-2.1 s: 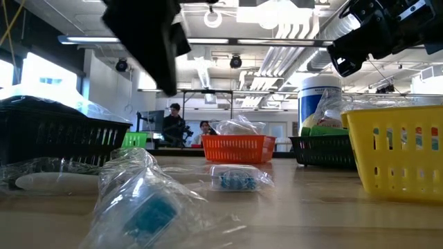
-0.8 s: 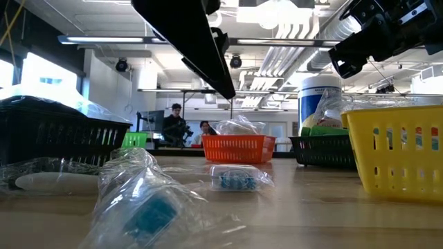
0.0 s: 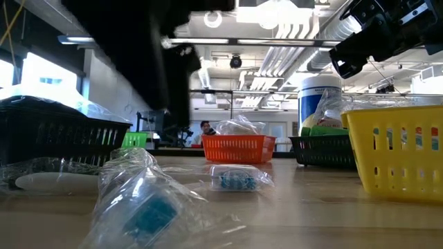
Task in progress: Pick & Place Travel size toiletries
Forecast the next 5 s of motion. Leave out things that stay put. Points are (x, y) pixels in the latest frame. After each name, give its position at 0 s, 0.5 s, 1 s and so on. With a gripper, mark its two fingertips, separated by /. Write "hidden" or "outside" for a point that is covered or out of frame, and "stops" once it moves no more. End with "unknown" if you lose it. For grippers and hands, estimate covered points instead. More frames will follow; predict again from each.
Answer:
wrapped toothbrush with dark blue grip: (143, 198) (149, 190) (182, 188) (207, 188) (202, 189) (197, 188) (194, 186) (193, 185) (197, 173) (204, 158) (210, 143)
wrapped toothbrush with teal grip: (137, 181) (132, 180) (135, 182) (138, 184) (135, 184) (133, 184) (132, 185) (127, 186) (133, 185) (142, 184) (151, 183)
robot's left gripper: (184, 125)/(160, 112) (152, 174)/(112, 176) (151, 181)/(116, 184) (167, 157)/(148, 154) (146, 156)/(128, 149) (138, 164)/(119, 158) (131, 162)/(128, 161) (123, 161)/(122, 161) (142, 161)/(141, 161) (146, 155)/(146, 155) (151, 147)/(151, 147)

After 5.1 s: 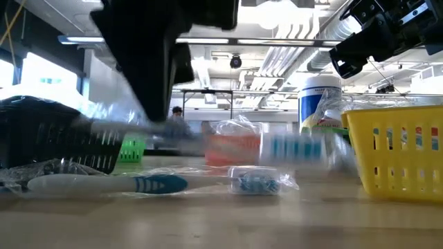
wrapped toothbrush with dark blue grip: (211, 140) (226, 92) (242, 43) (254, 51) (259, 62) (262, 42) stops
robot's left gripper: (158, 127)/(158, 127) (202, 34)/(202, 34) (214, 25)/(214, 25) (233, 47)/(233, 47) (239, 75)/(239, 75) (246, 49)/(246, 49) stops
robot's right gripper: (335, 50)/(330, 53) (335, 50)/(331, 54) (334, 48)/(330, 52) (332, 42)/(328, 46) (332, 43)/(328, 47) (330, 36)/(326, 40) (322, 54)/(318, 58) (296, 55)/(293, 59) (289, 39)/(279, 54) (279, 29)/(268, 46) (270, 16)/(262, 32)

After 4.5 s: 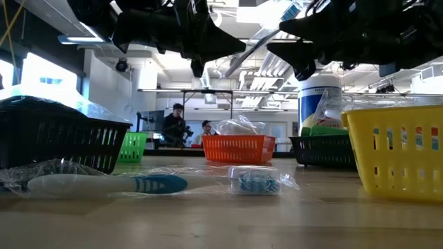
wrapped toothbrush with dark blue grip: (262, 40) (262, 40) (262, 41) (262, 41) (262, 42) (265, 42) (300, 26) (408, 43) (415, 52) (421, 62) (421, 67)
robot's left gripper: (247, 47)/(247, 47) (247, 47)/(247, 47) (247, 47)/(247, 47) (247, 47)/(247, 47) (246, 49)/(246, 48) (240, 45)/(240, 36) (226, 36)/(226, 27) (222, 47)/(221, 39) (222, 47)/(221, 38) (222, 49)/(222, 41) (222, 50)/(222, 43)
robot's right gripper: (279, 29)/(268, 46) (270, 16)/(262, 32) (264, 27)/(262, 32) (263, 30)/(263, 30) (263, 30)/(263, 31) (265, 32)/(265, 32) (299, 8)/(299, 9) (375, 13)/(374, 14) (435, 48)/(434, 50) (437, 57)/(431, 64) outside/(422, 89)

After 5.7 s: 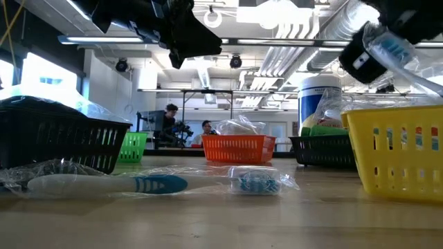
wrapped toothbrush with dark blue grip: (406, 66) (374, 98) stops
robot's left gripper: (222, 50)/(222, 43) (222, 50)/(222, 43) (221, 52)/(222, 44) (221, 52)/(222, 43) (214, 24)/(213, 10) (229, 28)/(230, 15) (221, 21)/(222, 8) (211, 58)/(211, 48) (185, 117)/(181, 113) (182, 131)/(180, 128) (173, 158)/(167, 155)
robot's right gripper: (382, 12)/(356, 41) outside/(339, 2) outside/(353, 16) (387, 4)/(368, 22) (372, 29)/(359, 41) (370, 26)/(358, 38) (371, 28)/(359, 41) (371, 28)/(359, 41) (371, 29)/(359, 42) (370, 35)/(358, 48) (370, 35)/(358, 48)

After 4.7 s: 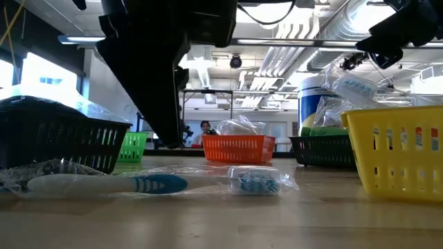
wrapped toothbrush with teal grip: (152, 183) (152, 183) (152, 183) (152, 183) (157, 182) (169, 172) (186, 127) (219, 70) (220, 58) (222, 45) (227, 37)
robot's left gripper: (178, 146)/(176, 143) (176, 158)/(170, 152) (173, 180)/(174, 175) (177, 207)/(177, 210) (171, 212)/(170, 215) (171, 207)/(171, 207) (201, 134)/(201, 133) (241, 71)/(241, 70) (277, 68)/(278, 67) (234, 35)/(234, 35) (242, 19)/(242, 18)
robot's right gripper: (370, 35)/(358, 48) (370, 35)/(358, 48) (370, 36)/(358, 48) (370, 36)/(358, 48) (370, 36)/(358, 48) (370, 36)/(358, 48) (370, 35)/(358, 47) (368, 30)/(356, 43) (368, 30)/(356, 43) (363, 11)/(351, 26) (341, 3)/(331, 19)

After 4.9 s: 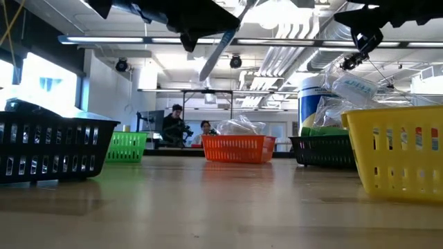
wrapped toothbrush with teal grip: (227, 37) (226, 35) (226, 35) (232, 30) (239, 30) (251, 29) (254, 29) (259, 31) (261, 32) (284, 31) (311, 30)
robot's left gripper: (240, 25)/(240, 24) (242, 17)/(242, 16) (242, 17)/(242, 16) (244, 13)/(244, 12) (258, 11)/(258, 10) (270, 3)/(270, 2) (271, 6)/(271, 5) (273, 9)/(273, 7) (278, 10)/(278, 9) (276, 18)/(278, 14) (270, 21)/(273, 7)
robot's right gripper: (347, 1)/(336, 18) (315, 0)/(307, 17) outside outside/(277, 4) outside/(264, 8) outside/(262, 11) outside/(265, 4) outside outside outside outside

